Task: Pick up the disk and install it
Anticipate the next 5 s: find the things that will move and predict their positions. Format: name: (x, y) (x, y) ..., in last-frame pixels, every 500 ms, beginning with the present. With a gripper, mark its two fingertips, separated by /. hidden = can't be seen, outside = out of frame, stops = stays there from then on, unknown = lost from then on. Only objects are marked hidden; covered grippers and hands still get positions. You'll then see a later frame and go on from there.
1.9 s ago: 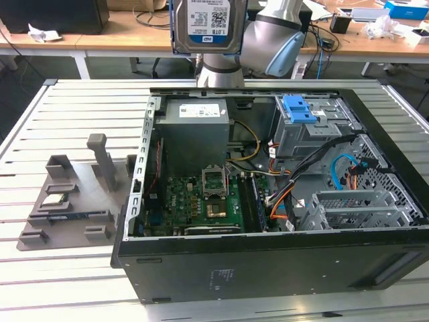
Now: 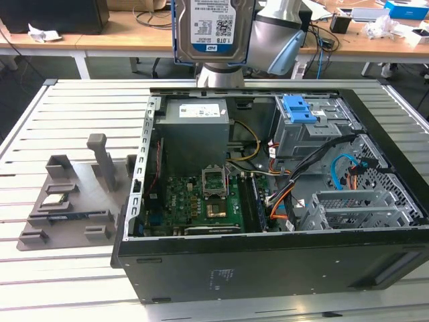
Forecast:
hard disk in blue caddy: (213, 5) (214, 8) (215, 11) (216, 12) (217, 14) (218, 17) (218, 19) (219, 22) (220, 25) (221, 27) (221, 30)

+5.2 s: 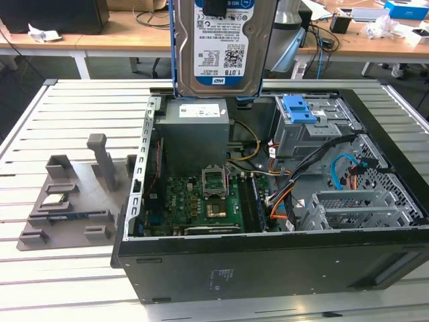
hard disk in blue caddy: (222, 31) (223, 38) (224, 44) (225, 50) (226, 54) (226, 58) (226, 63) (227, 69) (227, 74) (228, 78) (228, 84)
black robot gripper: (214, 15)/(214, 7) (215, 23)/(215, 15) (216, 32)/(215, 23) (216, 40)/(216, 30) (217, 44)/(216, 35) (217, 49)/(216, 39) (217, 56)/(216, 46) (217, 61)/(217, 51) (218, 67)/(217, 57) (218, 71)/(217, 60) (218, 78)/(218, 67)

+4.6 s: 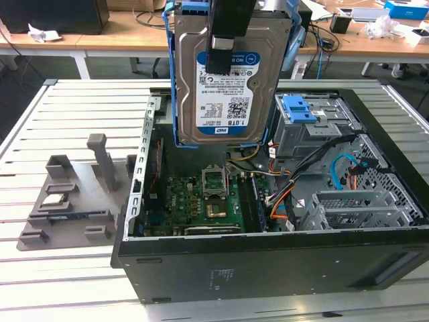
hard disk in blue caddy: (228, 78) (228, 85) (229, 93) (229, 101) (231, 107) (234, 112) (239, 117) (245, 121) (255, 124) (271, 125) (282, 125)
black robot gripper: (218, 72)/(217, 61) (218, 79)/(218, 68) (219, 87)/(218, 76) (219, 96)/(219, 85) (220, 103)/(219, 91) (223, 109)/(222, 96) (230, 113)/(228, 101) (236, 118)/(234, 106) (246, 121)/(244, 109) (264, 122)/(261, 110) (275, 122)/(272, 110)

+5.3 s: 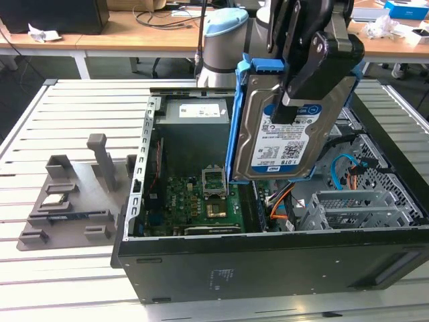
hard disk in blue caddy: (288, 125) (303, 125) (318, 125) (328, 125) (337, 126) (347, 126) (357, 126) (368, 127) (377, 128) (382, 131) (386, 135)
black robot gripper: (282, 122)/(278, 110) (298, 122)/(293, 110) (314, 122)/(308, 110) (324, 122)/(319, 110) (335, 122)/(329, 110) (346, 123)/(340, 111) (358, 123)/(351, 111) (371, 124)/(363, 112) (382, 125)/(374, 113) (387, 129)/(378, 116) (391, 132)/(383, 120)

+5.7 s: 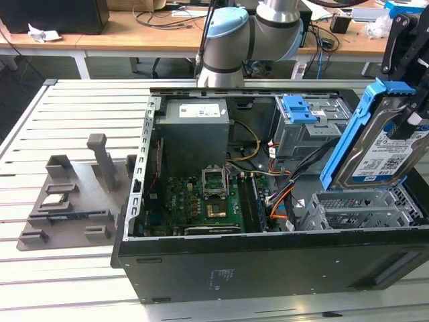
hard disk in blue caddy: (393, 140) (398, 149) (399, 151) (400, 152) (398, 154) (396, 157) (393, 158) (388, 162) (383, 167) (379, 172) (375, 177)
black robot gripper: (398, 138)/(389, 125) (403, 147)/(394, 135) (404, 149)/(396, 137) (405, 150)/(396, 138) (404, 152)/(395, 140) (400, 156)/(391, 144) (397, 157)/(388, 145) (393, 160)/(385, 148) (388, 165)/(380, 154) (384, 170)/(377, 158) (380, 175)/(372, 164)

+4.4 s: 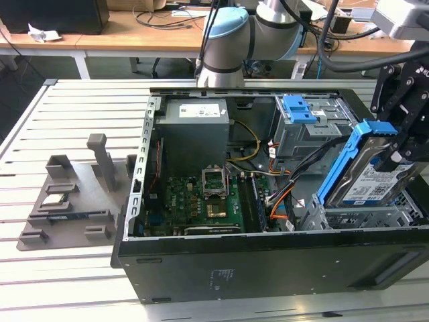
hard disk in blue caddy: (379, 172) (376, 176) (372, 182) (367, 188) (353, 205) (340, 221) stops
black robot gripper: (384, 170)/(377, 158) (381, 174)/(373, 163) (376, 180)/(369, 169) (372, 186)/(365, 175) (372, 189)/(360, 174) (373, 191)/(357, 172) (373, 188)/(359, 172) (372, 185)/(361, 172) (372, 182)/(363, 172) (372, 180)/(366, 172) (377, 176)/(370, 166)

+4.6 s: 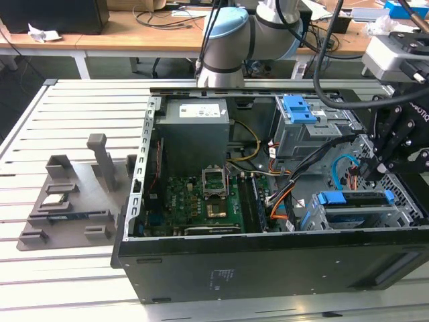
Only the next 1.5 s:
black robot gripper: (372, 179)/(366, 172) (378, 175)/(371, 165) (383, 171)/(375, 157) (387, 168)/(378, 153)

